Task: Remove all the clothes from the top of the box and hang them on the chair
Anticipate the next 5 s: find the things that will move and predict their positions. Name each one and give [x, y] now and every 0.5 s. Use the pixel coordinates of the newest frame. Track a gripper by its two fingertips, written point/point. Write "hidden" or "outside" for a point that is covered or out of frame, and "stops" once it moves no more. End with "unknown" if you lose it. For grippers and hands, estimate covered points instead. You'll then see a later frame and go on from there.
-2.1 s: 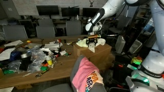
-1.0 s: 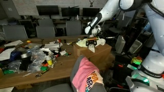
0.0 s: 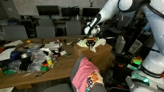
white towel: [97, 44] [96, 44] [94, 44] [93, 44] [93, 44] [98, 46] [102, 49] [102, 52] [102, 56] [100, 57] [97, 57]
gripper: [92, 48]/[90, 49] [91, 48]/[91, 48] [91, 44]/[90, 44] [92, 37]/[91, 37] [95, 32]/[94, 32] [101, 32]/[101, 32] [107, 33]/[106, 33] [108, 37]/[107, 37] [107, 43]/[107, 43] [105, 44]/[105, 45] [98, 46]/[98, 47]

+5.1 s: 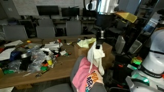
white towel: [96, 57] [92, 61] [89, 65] [86, 70] [86, 72] stops
gripper: [97, 47]/[97, 48] [89, 53]/[90, 54] [84, 56]/[85, 57] [83, 55]/[83, 57] [81, 50]/[82, 55] [83, 37]/[81, 41] [88, 26]/[83, 27] [87, 24]/[80, 24] [88, 29]/[81, 30] [88, 32]/[81, 33] [87, 38]/[81, 38]

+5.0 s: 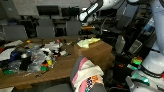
pale green cloth: [84, 43] [84, 43] [84, 43] [84, 43] [84, 43] [84, 43] [84, 43] [84, 41] [85, 39] [90, 35] [93, 36]
gripper: [87, 38]/[81, 38] [89, 42]/[83, 43] [89, 44]/[83, 45] [89, 45]/[83, 46] [89, 46]/[84, 47] [88, 47]/[86, 47] [87, 47]/[87, 47] [86, 41]/[86, 41] [87, 31]/[87, 31] [92, 24]/[92, 24] [96, 21]/[96, 21]

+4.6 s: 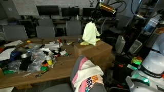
pale green cloth: [90, 34] [94, 36] [96, 42] [98, 48] [100, 52] [101, 55] [102, 57] [101, 58] [97, 61] [94, 66] [94, 67]
gripper: [93, 22]/[93, 22] [97, 22]/[97, 22] [101, 28]/[101, 28] [104, 36]/[104, 36] [106, 39]/[106, 39] [109, 42]/[109, 42] [110, 43]/[110, 43] [108, 44]/[108, 44] [101, 48]/[101, 48] [94, 56]/[94, 56] [89, 59]/[89, 59]

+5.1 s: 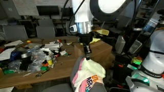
pale green cloth: [94, 67] [93, 67] [93, 67] [92, 68] [92, 69] stops
gripper: [88, 59]/[88, 59] [87, 60]/[87, 60] [89, 59]/[89, 59] [89, 58]/[90, 59] [89, 56]/[89, 60] [88, 48]/[87, 52] [89, 30]/[84, 31] [92, 21]/[86, 22] [90, 20]/[84, 21] [87, 21]/[81, 23] [88, 28]/[82, 29]

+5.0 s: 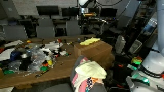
gripper: [88, 28]/[82, 29] [89, 33]/[83, 34] [89, 37]/[83, 37] [89, 40]/[83, 41] [89, 42]/[83, 43] [88, 42]/[83, 43] [88, 44]/[82, 45] [88, 45]/[82, 45] [88, 44]/[82, 45] [89, 43]/[84, 45] [89, 43]/[84, 44]

